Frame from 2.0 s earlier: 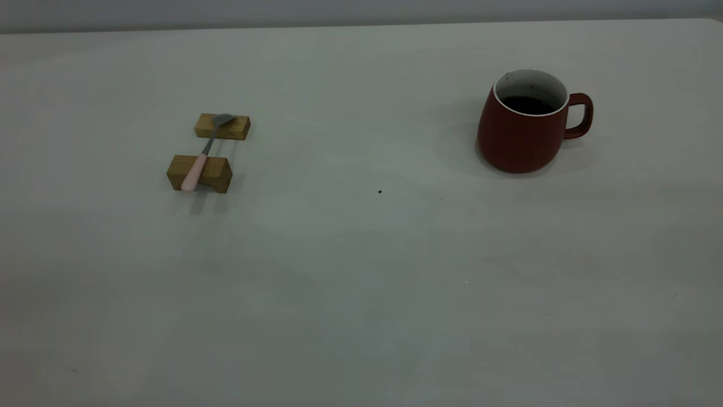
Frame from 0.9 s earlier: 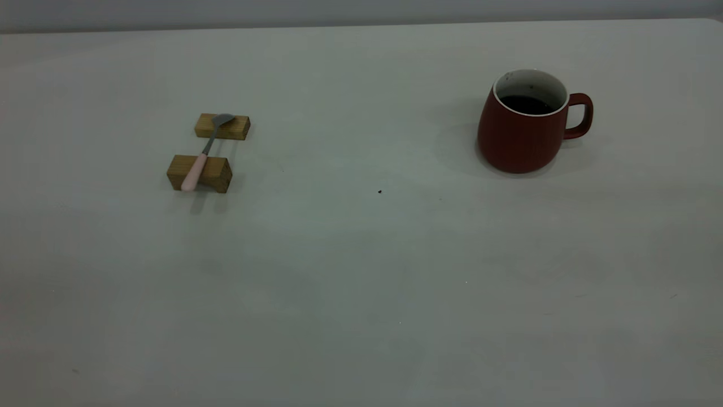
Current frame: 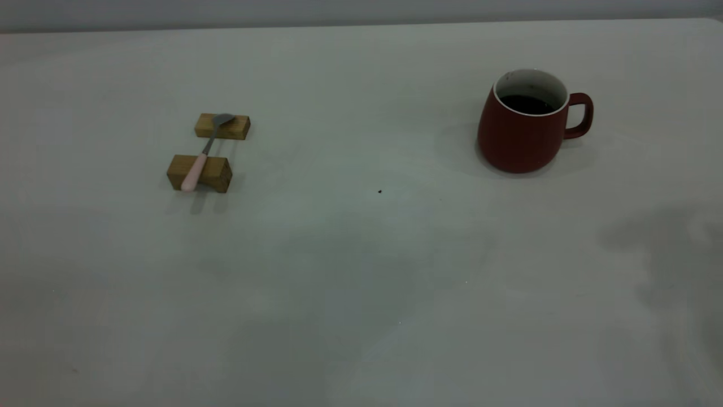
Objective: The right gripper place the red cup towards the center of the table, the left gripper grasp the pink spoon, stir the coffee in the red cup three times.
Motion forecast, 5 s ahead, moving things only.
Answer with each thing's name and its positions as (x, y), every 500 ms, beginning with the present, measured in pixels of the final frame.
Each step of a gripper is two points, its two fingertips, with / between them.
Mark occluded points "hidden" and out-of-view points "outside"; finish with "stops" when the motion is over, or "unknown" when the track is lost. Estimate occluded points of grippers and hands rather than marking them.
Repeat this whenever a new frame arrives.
red cup: (529, 121) (529, 121) (529, 121) (529, 121) (524, 122) (511, 124) (472, 133) (421, 143) (391, 151) stops
robot's right gripper: outside (670, 51)/(690, 11) (615, 88)/(617, 46) (592, 115)/(592, 74) (577, 126)/(576, 85) (556, 136)/(554, 95) (513, 147)/(513, 106) (453, 159)/(459, 117) (415, 164)/(426, 123) (488, 17)/outside outside

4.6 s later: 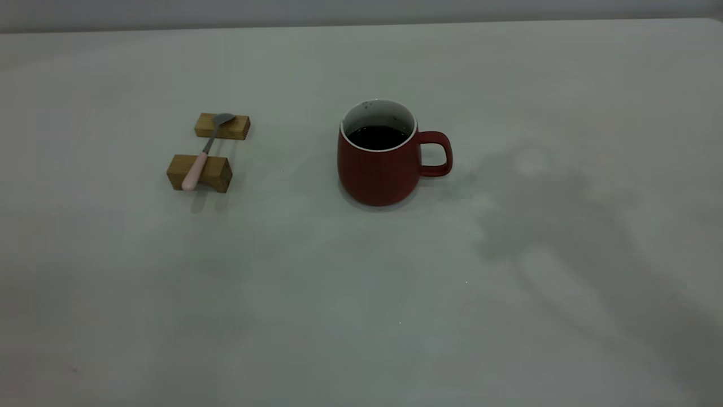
robot's left gripper: outside outside outside outside outside outside outside outside (94, 142)/(156, 139) (145, 193)/(198, 188) (178, 198)/(213, 195)

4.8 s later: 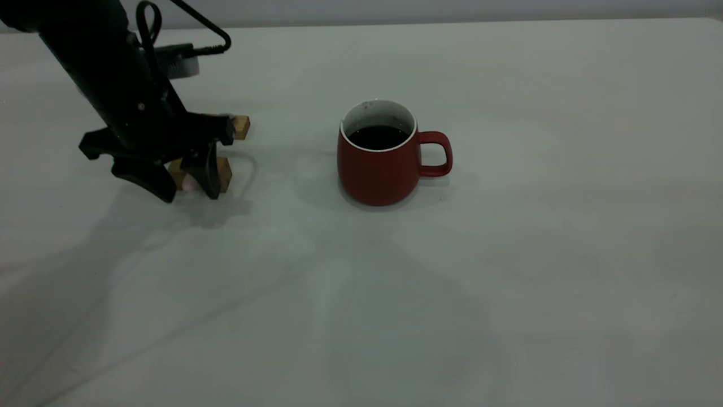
pink-handled spoon: (207, 151) (212, 147) (283, 100) (354, 52) (367, 90) (375, 117) (376, 117) (380, 121) (377, 112) (378, 127) (383, 136)
robot's left gripper: (173, 195)/(218, 191) (190, 194)/(203, 193) (272, 71)/(283, 57) outside (398, 40)/(397, 32) (404, 53)/(402, 45) (399, 67)/(397, 57) (411, 55)/(409, 48) (387, 56)/(386, 45) (405, 65)/(403, 58) (392, 86)/(392, 75)

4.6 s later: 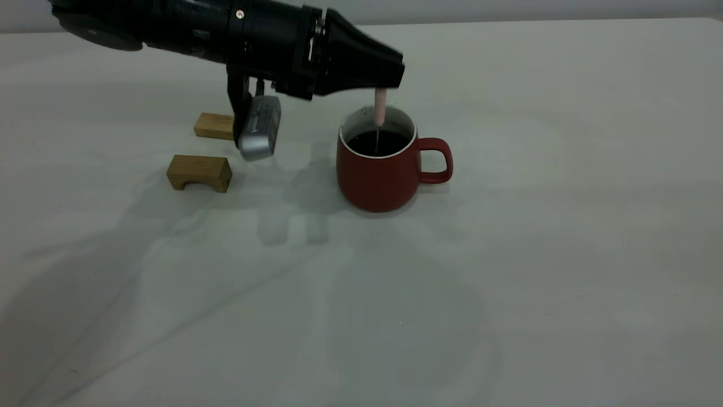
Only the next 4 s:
pink-handled spoon: (378, 132) (384, 137) (390, 141) stops
robot's left gripper: (400, 78)/(399, 71) (392, 86)/(392, 75) (382, 118)/(387, 89) (251, 129)/(288, 99) outside outside outside outside outside

